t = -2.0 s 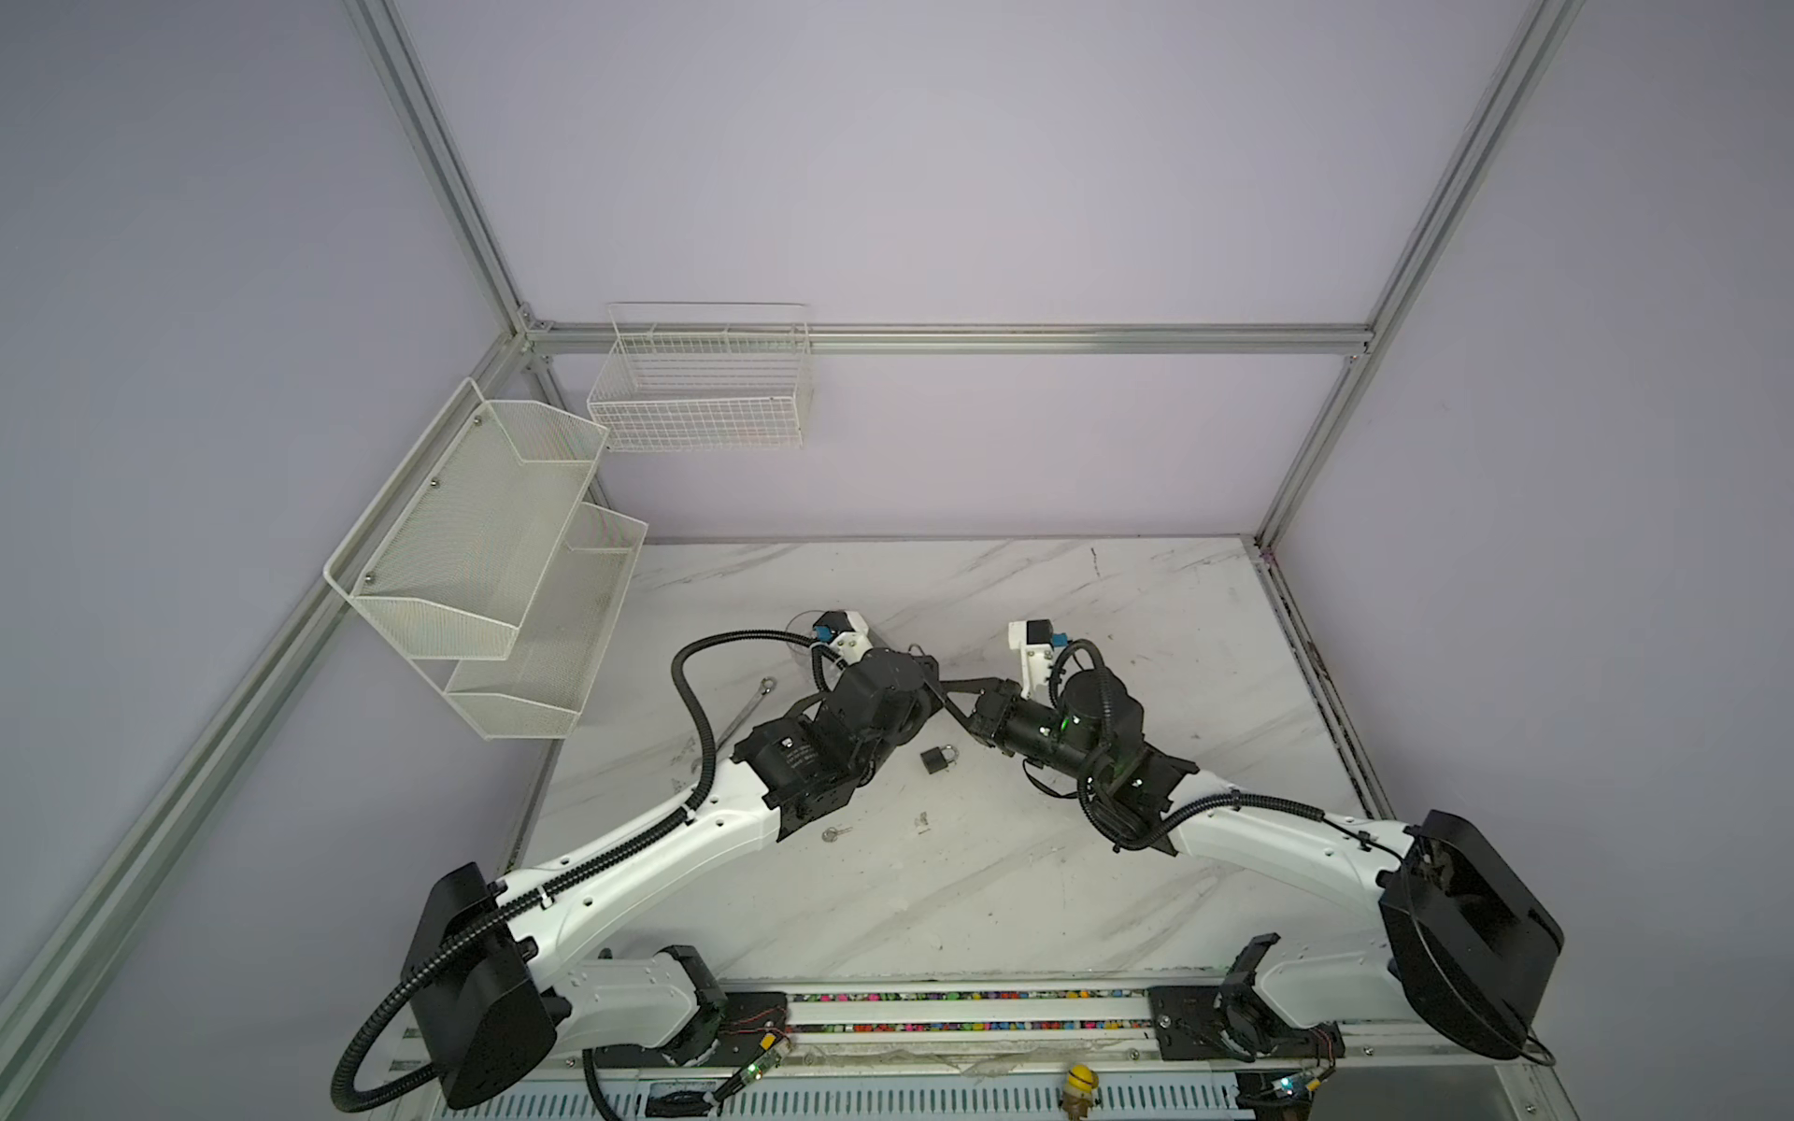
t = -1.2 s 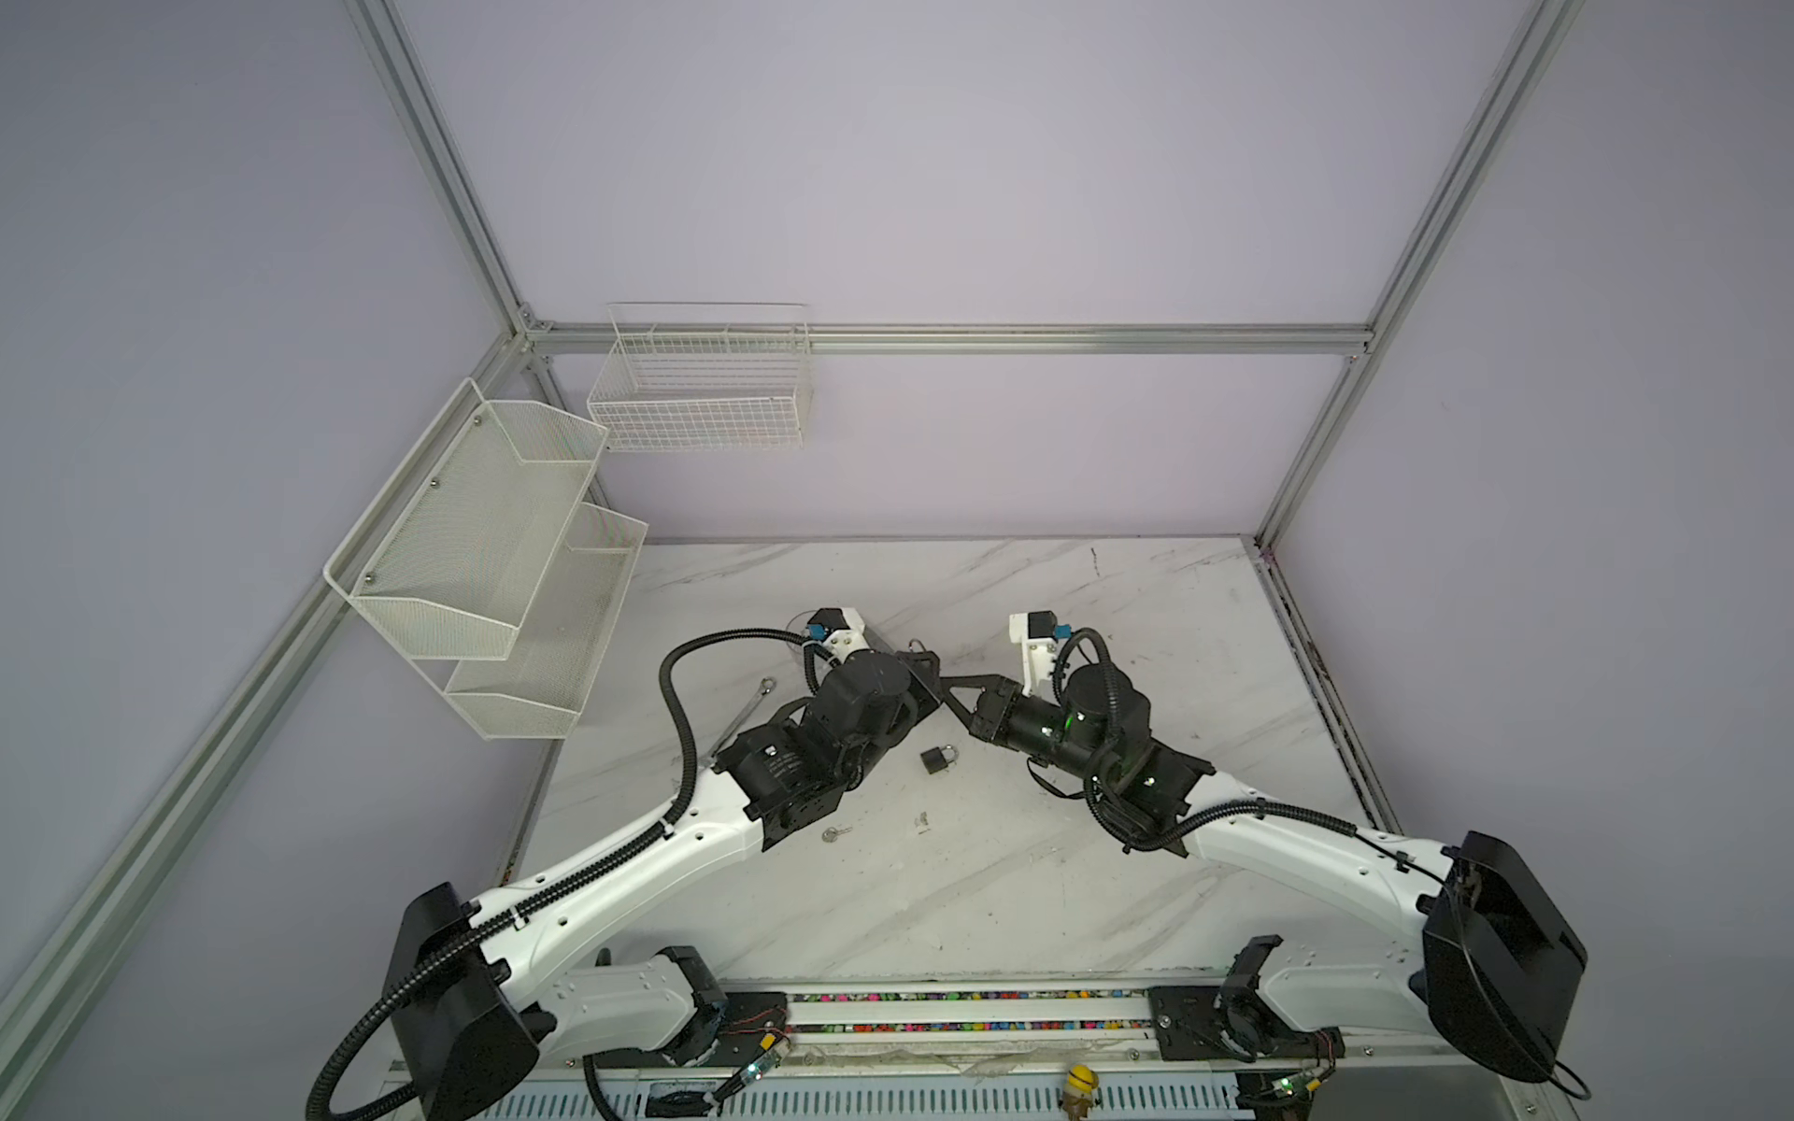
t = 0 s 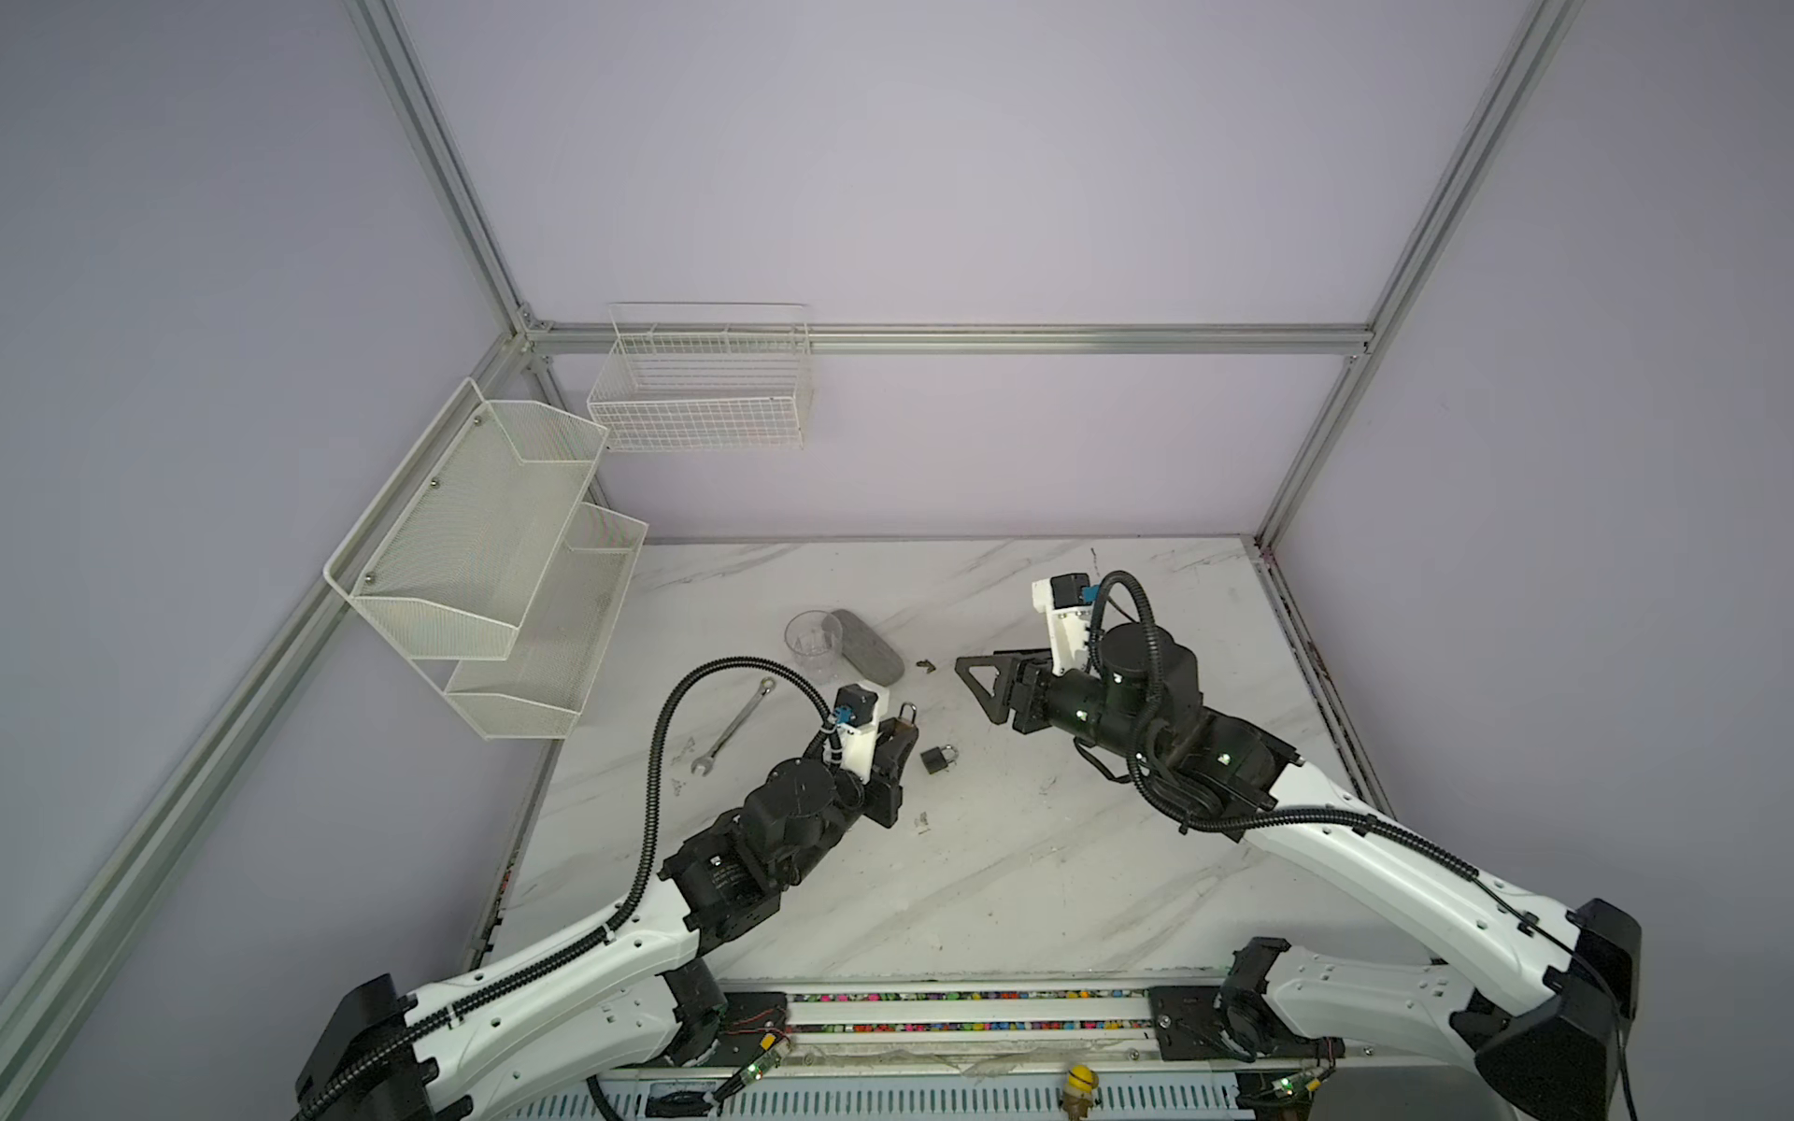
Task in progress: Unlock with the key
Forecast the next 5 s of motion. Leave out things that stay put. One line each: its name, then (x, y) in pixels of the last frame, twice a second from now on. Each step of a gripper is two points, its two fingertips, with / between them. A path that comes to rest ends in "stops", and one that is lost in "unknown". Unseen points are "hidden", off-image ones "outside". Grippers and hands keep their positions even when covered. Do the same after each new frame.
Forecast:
brass padlock: (903, 723) (908, 730) (911, 734) (911, 737) (915, 734) (919, 731) hidden hidden hidden hidden (936, 703)
robot's left gripper: (899, 723)/(914, 731) (909, 728)/(923, 738) (908, 728)/(922, 738) (906, 730)/(920, 740) (908, 727)/(922, 738) (903, 728)/(918, 737) (918, 689)/(933, 692) (933, 691)/(947, 691) (928, 700)/(941, 699) (922, 701)/(952, 699) (858, 672)/(921, 660)
robot's right gripper: (957, 665)/(993, 659) (914, 692)/(953, 678) (909, 703)/(953, 686) (917, 701)/(963, 682) (933, 713)/(981, 692) (972, 693)/(1030, 680) (1022, 688)/(1077, 695) (1037, 696)/(1088, 709) (1036, 692)/(1087, 705) (1037, 688)/(1087, 700) (1017, 690)/(1066, 695)

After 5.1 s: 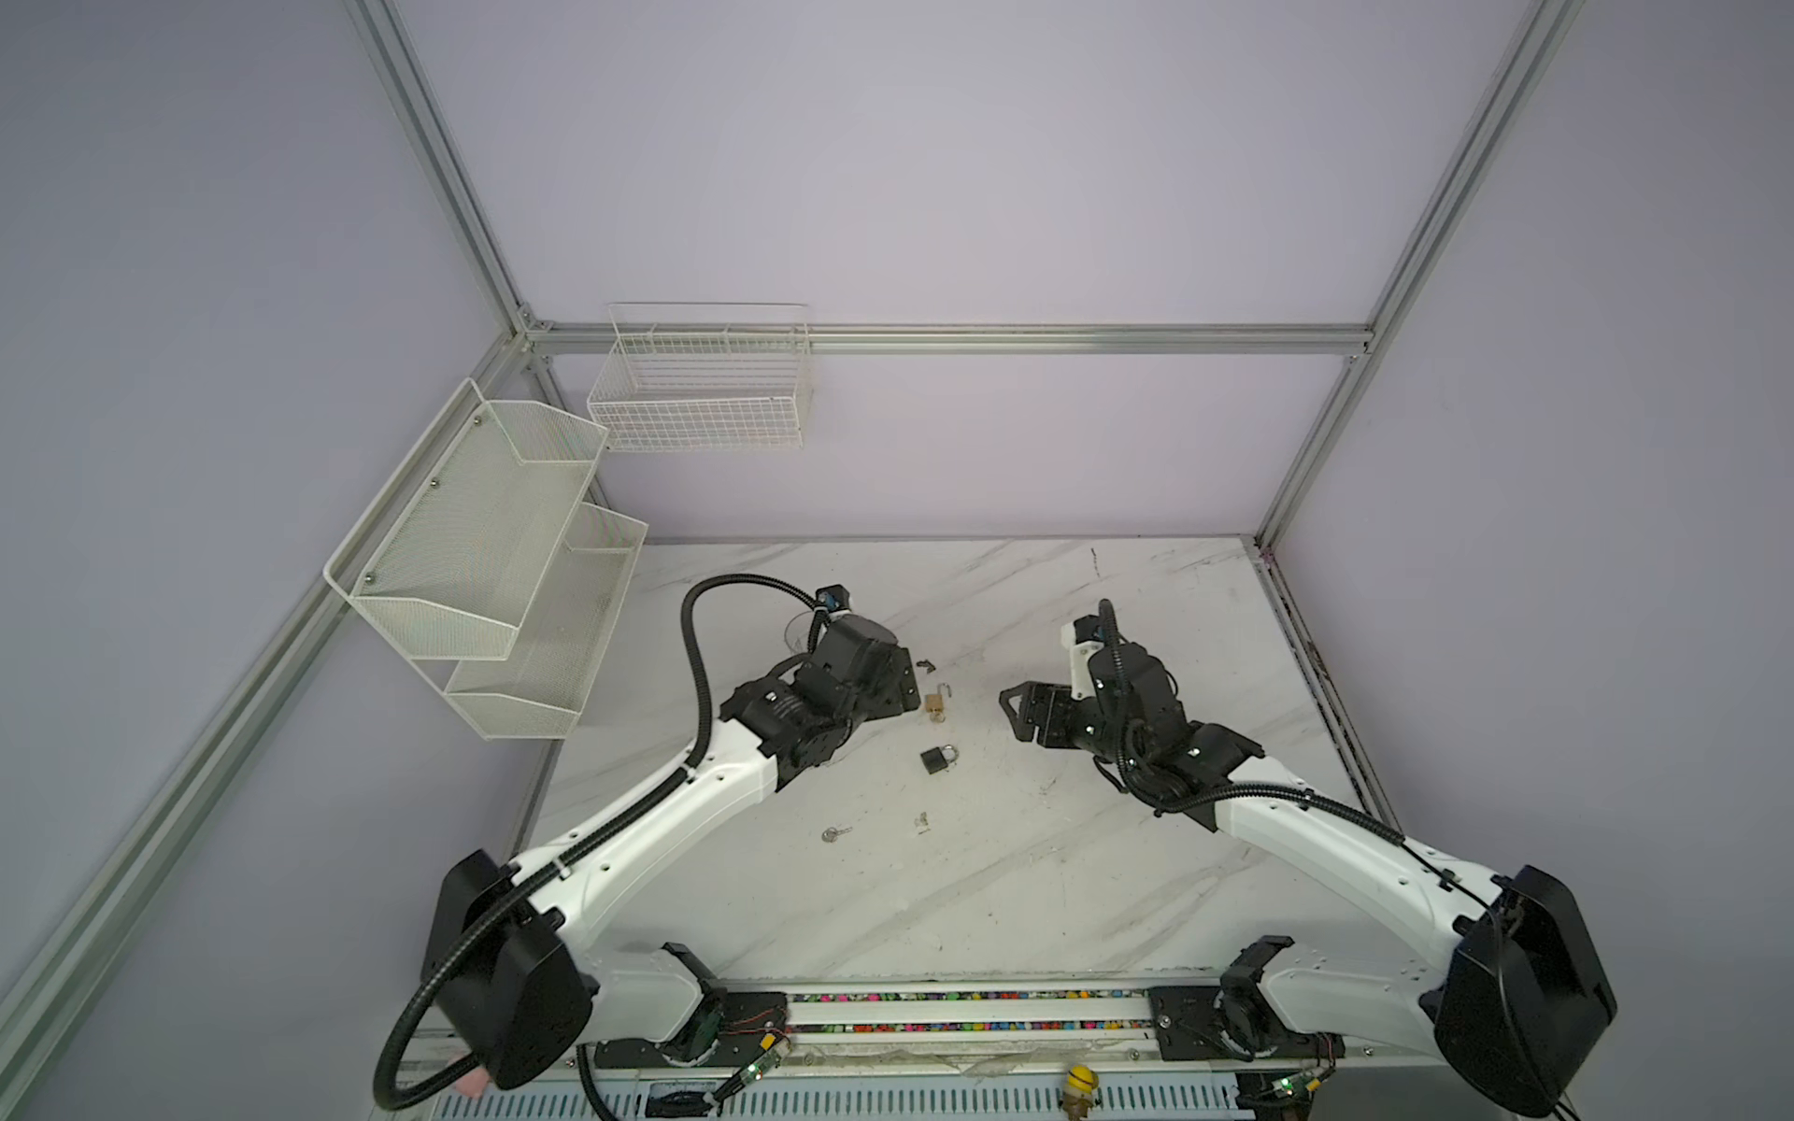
robot's left gripper: (842, 680)/(907, 667) (744, 716)/(822, 693) (711, 747)/(790, 718) (696, 753)/(774, 718) (694, 760)/(770, 722) (693, 766)/(770, 728) (694, 767)/(770, 729) (698, 763)/(773, 726) (709, 755)/(784, 719) (728, 743)/(803, 712) (801, 696)/(864, 691)
robot's right gripper: (1001, 698)/(1051, 701) (888, 787)/(932, 776) (821, 847)/(864, 828) (811, 830)/(842, 815) (815, 841)/(837, 828) (816, 838)/(831, 829) (819, 835)/(827, 830) (819, 831)/(821, 830) (836, 812)/(838, 810) (899, 731)/(902, 731) (951, 696)/(953, 696)

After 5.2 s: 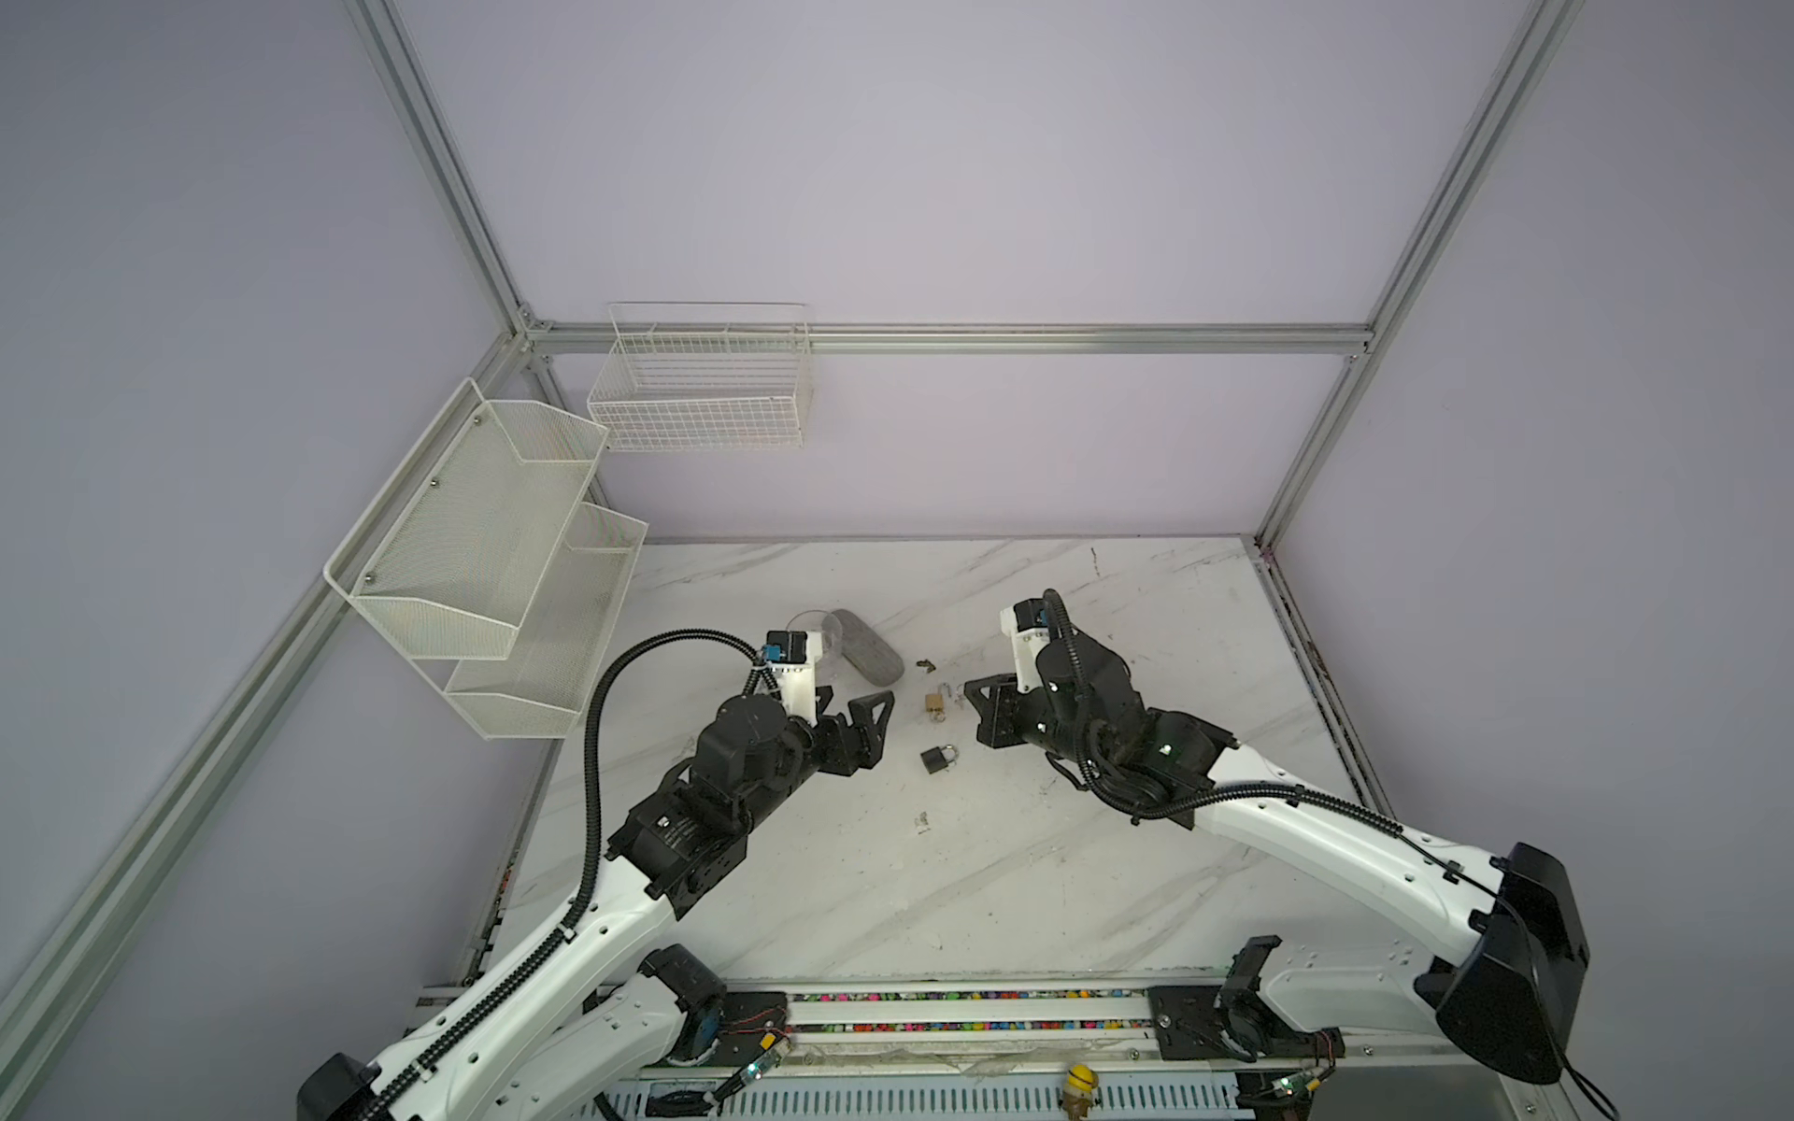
robot's left gripper: (832, 691)/(891, 697) (871, 685)/(914, 665) (899, 688)/(915, 634) (914, 693)/(922, 633) (905, 686)/(908, 632) (900, 677)/(901, 640) (899, 667)/(899, 649) (899, 660)/(899, 658) (899, 658)/(899, 657) (935, 656)/(936, 655) (953, 637)/(954, 637)
robot's right gripper: (967, 688)/(970, 687) (976, 683)/(979, 683) (936, 677)/(939, 676) (906, 670)/(908, 670) (902, 672)/(904, 672) (912, 673)/(914, 673) (918, 671)/(920, 670) (920, 671)/(922, 670) (929, 667)/(949, 662) (953, 678)/(969, 676) (959, 674)/(969, 674)

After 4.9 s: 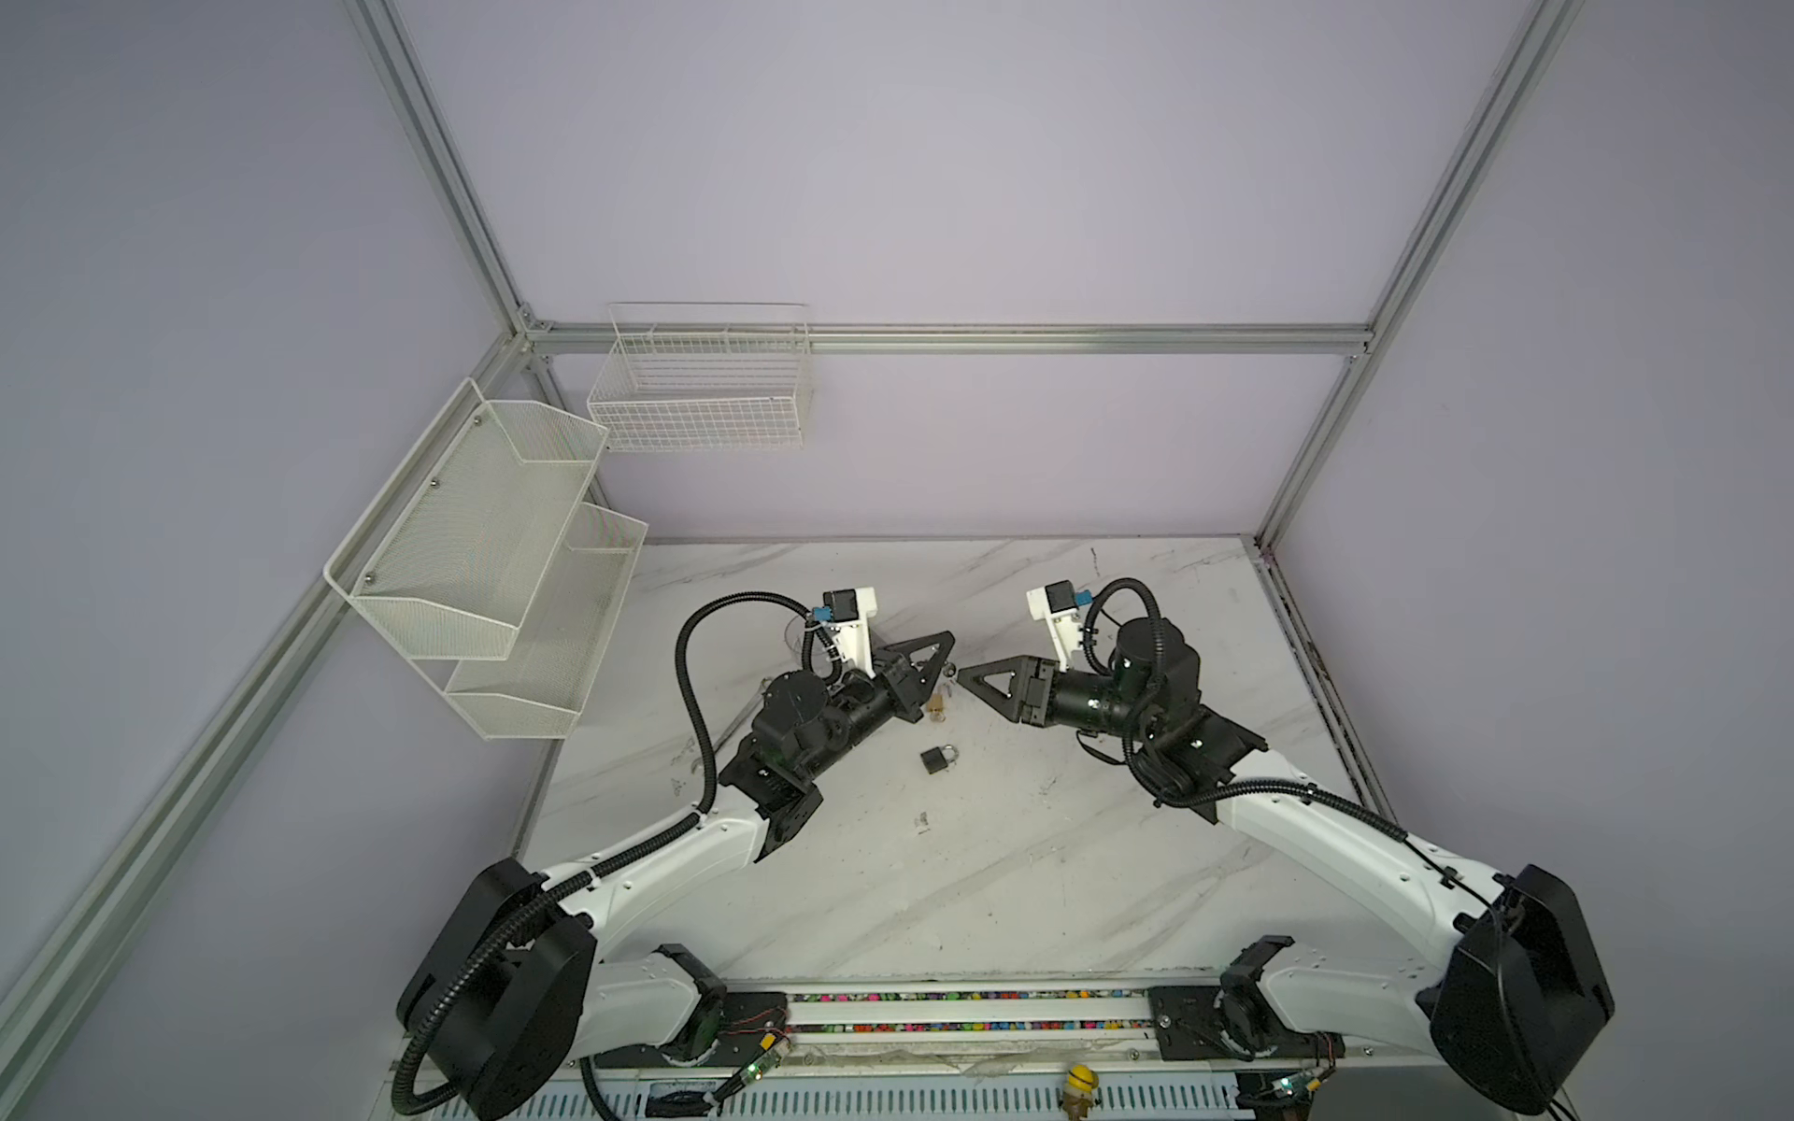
small silver key: (947, 667) (950, 664) (952, 664) (955, 663) (959, 661) (961, 662) (983, 666) (1005, 697) (1015, 717) stops
robot's left gripper: (950, 638)/(951, 638) (957, 638)/(958, 638) (960, 638)/(961, 638) (962, 639)/(963, 639) (964, 637)/(965, 637) (964, 636)/(967, 637) (932, 627)/(961, 638) (905, 674)/(950, 678) (910, 723)/(957, 729) (922, 731)/(969, 742) (925, 747)/(973, 760)
robot's right gripper: (959, 677)/(971, 678) (955, 672)/(962, 671) (957, 670)/(965, 670) (956, 676)/(960, 676) (955, 677)/(957, 677) (958, 675)/(958, 675) (983, 682)/(985, 682) (1011, 714)/(1013, 714) (1026, 734)/(1029, 734) stops

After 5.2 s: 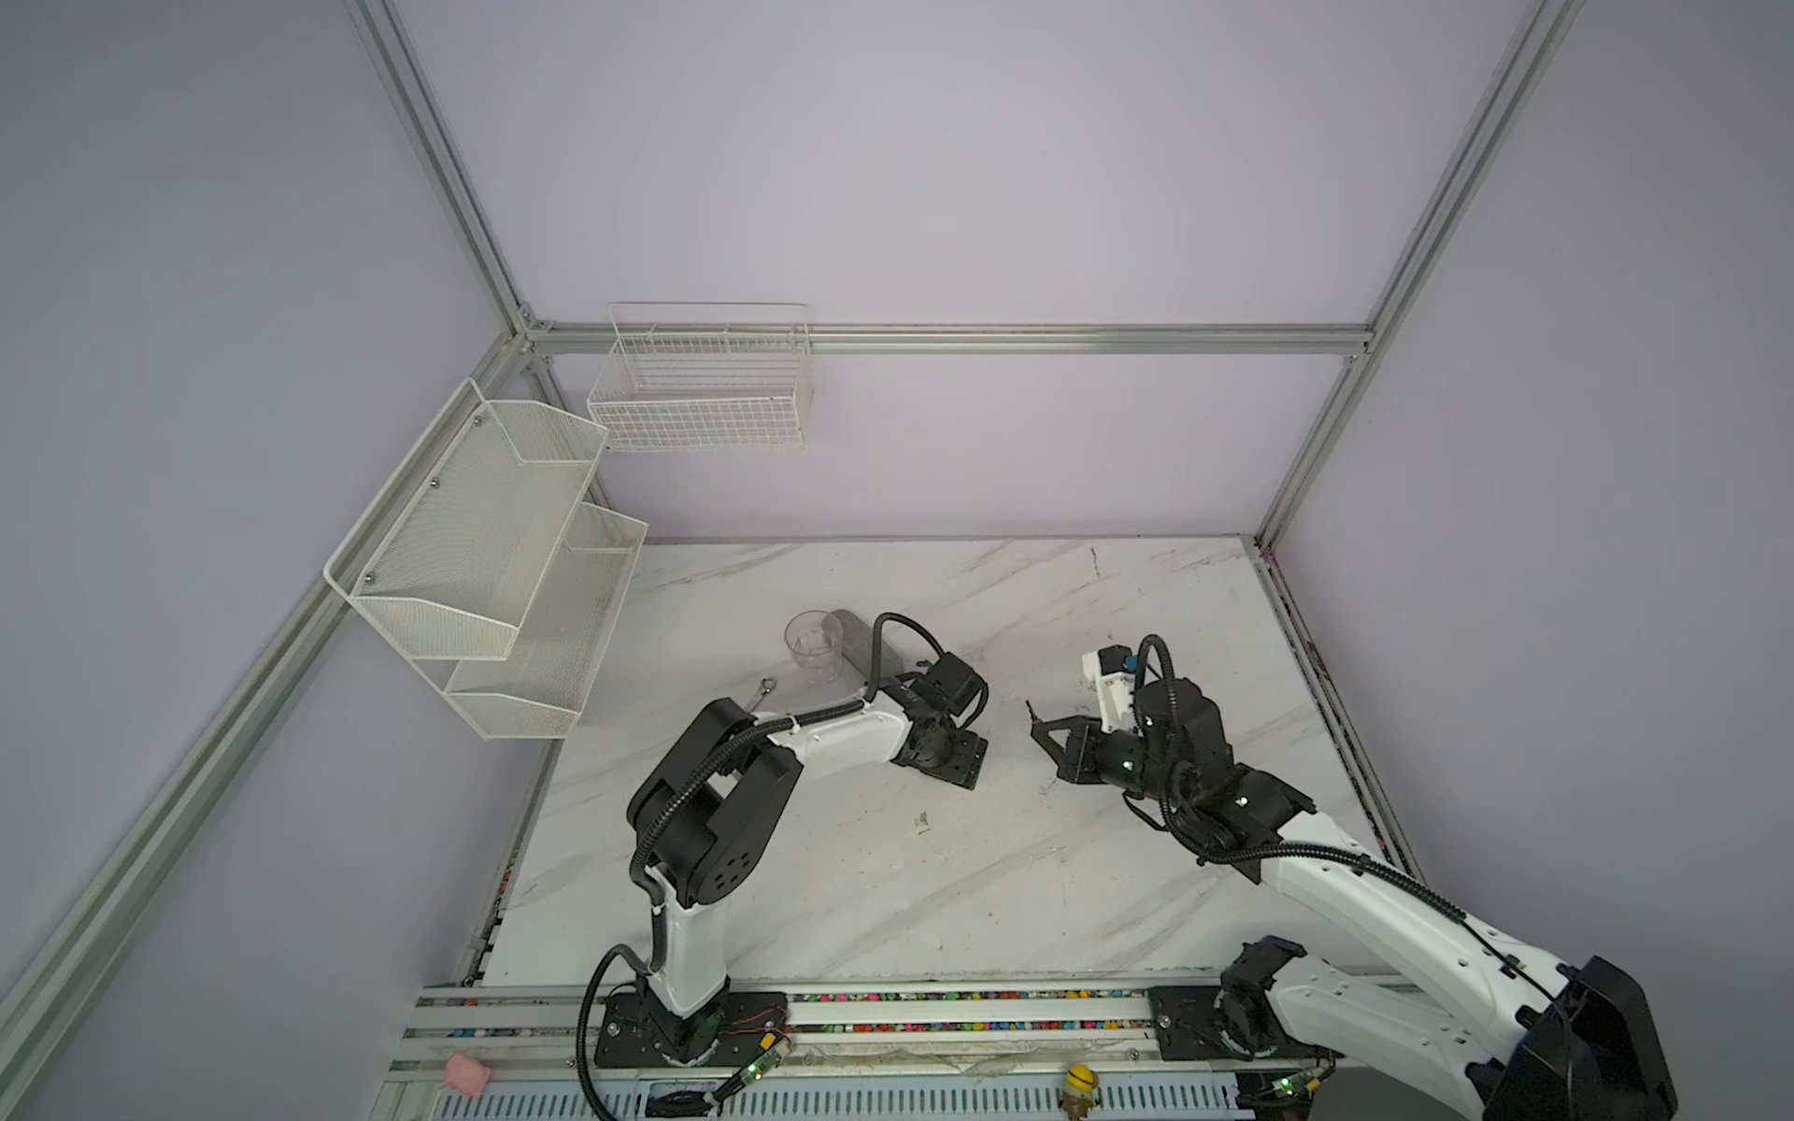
small silver key: (1032, 715) (1034, 713) (1036, 710) (1037, 709) (1039, 709) (1040, 709) (1042, 709) (1043, 705) (1042, 701) (1029, 706) (956, 734)
robot's left gripper: (927, 755)/(975, 771) (925, 768)/(973, 783) (928, 765)/(969, 772) (933, 761)/(968, 766) (934, 754)/(961, 757) (933, 759)/(960, 762) (936, 762)/(960, 764) (937, 763)/(956, 765) (927, 753)/(947, 753) (929, 690)/(949, 683) (911, 666)/(929, 655)
robot's right gripper: (1034, 730)/(1036, 730) (1036, 729)/(1038, 729) (1039, 726)/(1041, 727) (1040, 726)/(1042, 727) (1040, 726)/(1043, 726) (1041, 726)/(1043, 726) (1043, 724)/(1045, 725) (1043, 725)/(1045, 725) (1045, 710)/(1047, 710) (1031, 723)/(1033, 723) (960, 749)/(962, 750)

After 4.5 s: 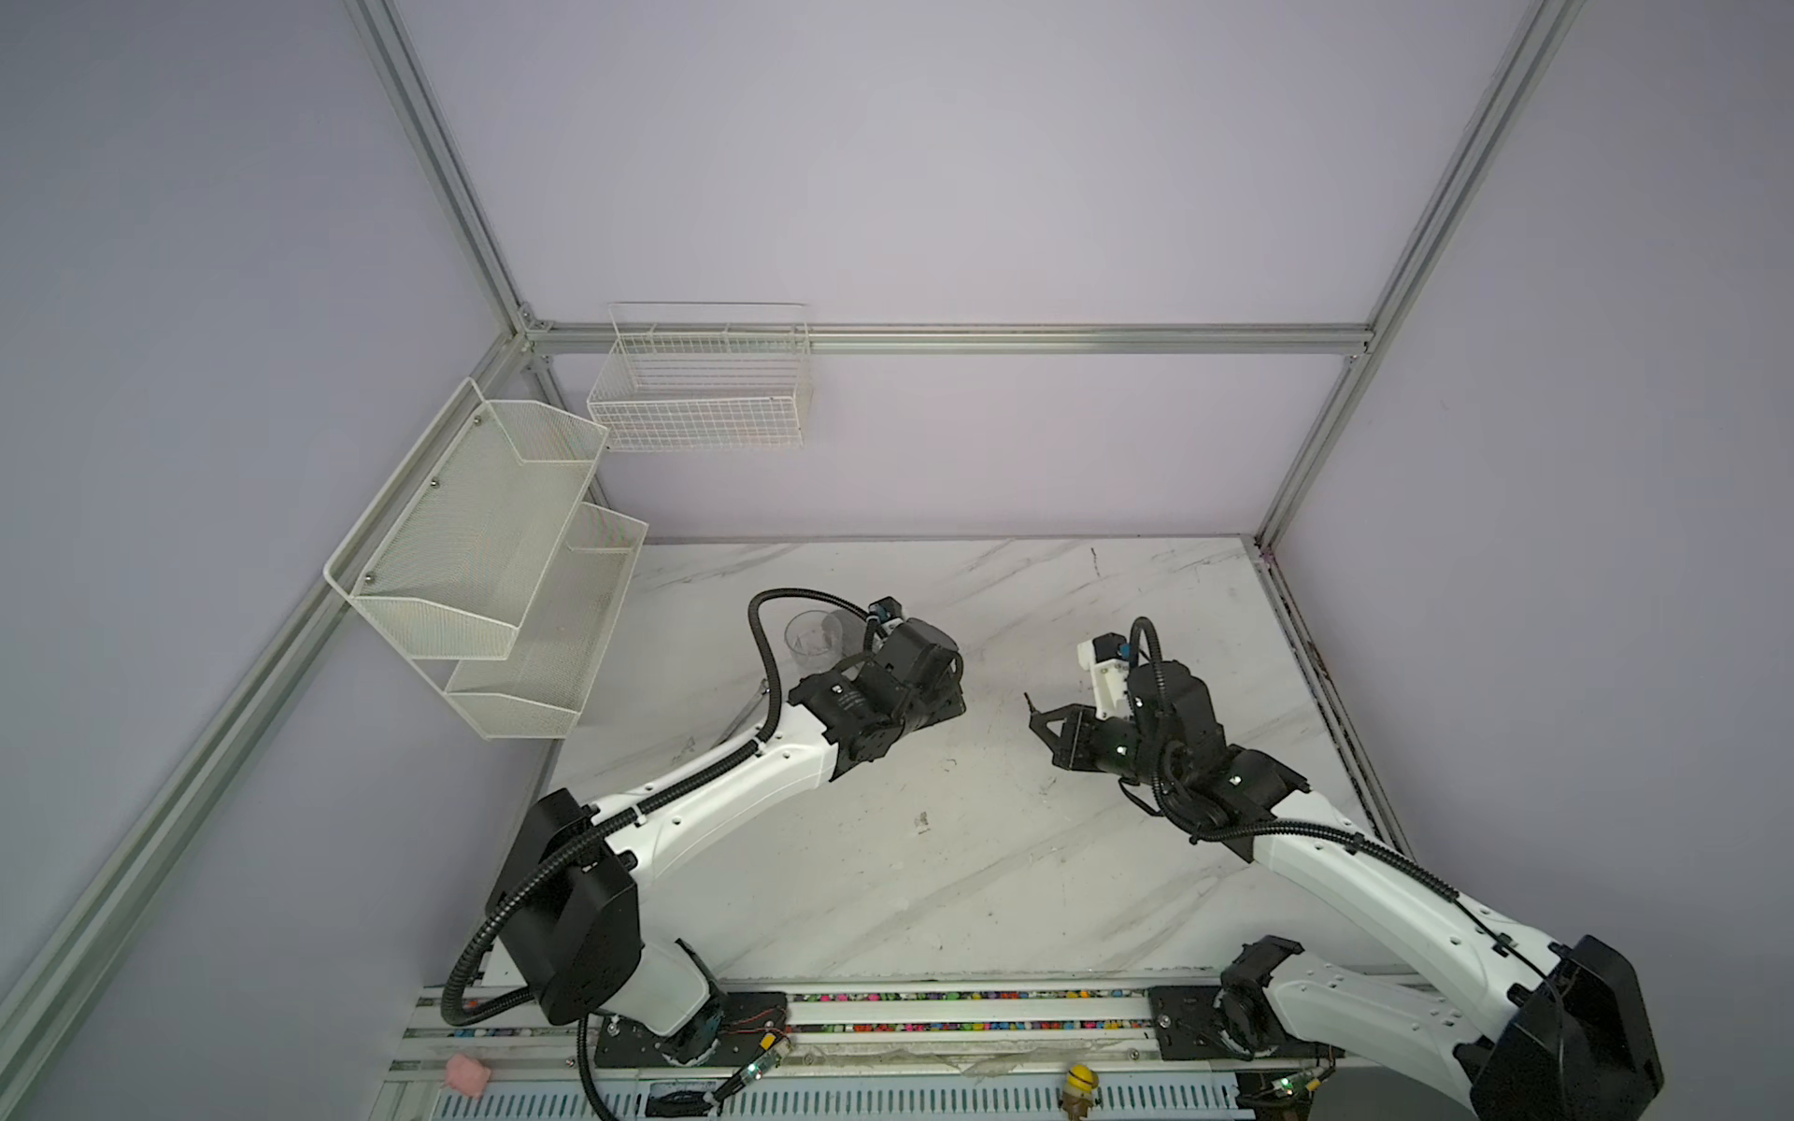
small silver key: (1029, 706) (956, 734) (931, 712) hidden hidden hidden hidden hidden hidden hidden hidden
robot's left gripper: (929, 690)/(949, 683) (911, 666)/(929, 655) (903, 671)/(922, 661) (904, 675)/(923, 666) (909, 682)/(928, 673) (905, 677)/(925, 667) stops
robot's right gripper: (1031, 723)/(1033, 724) (960, 749)/(962, 749) (931, 724)/(933, 724) (925, 719)/(927, 720) stops

